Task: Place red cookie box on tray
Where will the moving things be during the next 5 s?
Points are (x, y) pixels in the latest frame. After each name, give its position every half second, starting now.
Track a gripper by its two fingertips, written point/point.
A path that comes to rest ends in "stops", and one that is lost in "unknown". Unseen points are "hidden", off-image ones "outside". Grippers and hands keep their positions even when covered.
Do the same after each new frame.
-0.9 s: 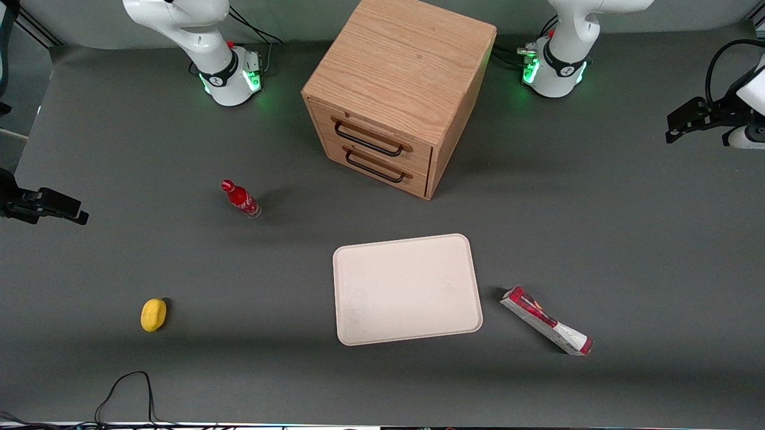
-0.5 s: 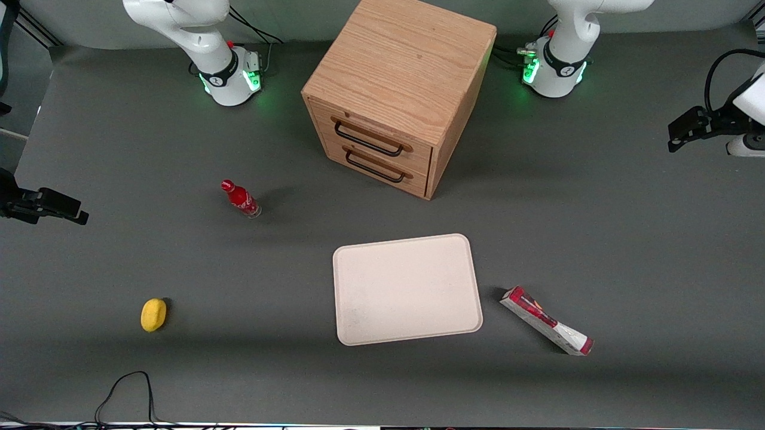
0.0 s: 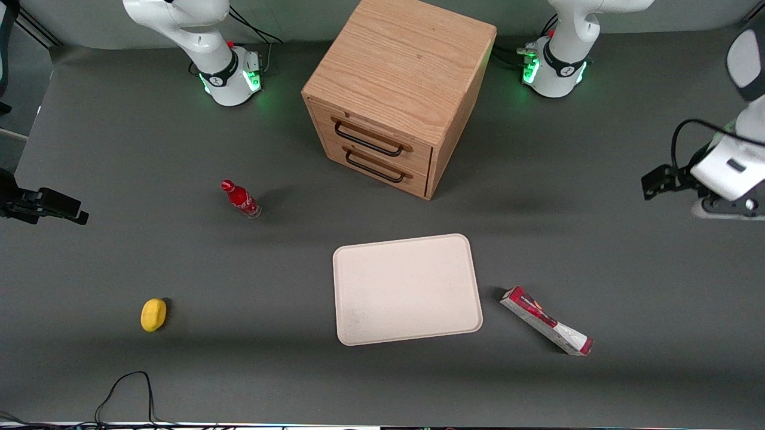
red cookie box: (546, 321) (546, 321) (546, 321) (546, 321) (550, 321) (571, 308) (588, 270) (515, 256) (460, 272) (450, 278) (459, 285)
gripper: (647, 195)/(697, 196) (586, 267)/(621, 249) (547, 322)/(572, 297) (541, 332)/(562, 308) (548, 322)/(552, 316) (571, 314)/(572, 313) (595, 270)/(596, 270) (510, 256)/(512, 256) (461, 267)/(462, 267) (451, 277)/(452, 277) (455, 285)/(469, 285)

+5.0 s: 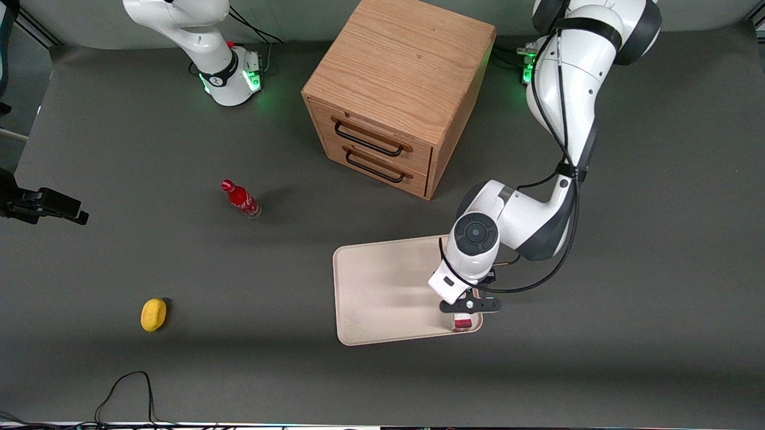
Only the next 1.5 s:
gripper: (454, 286)/(470, 285) (465, 294)/(504, 290) (568, 242)/(616, 235) (628, 160)/(680, 161)

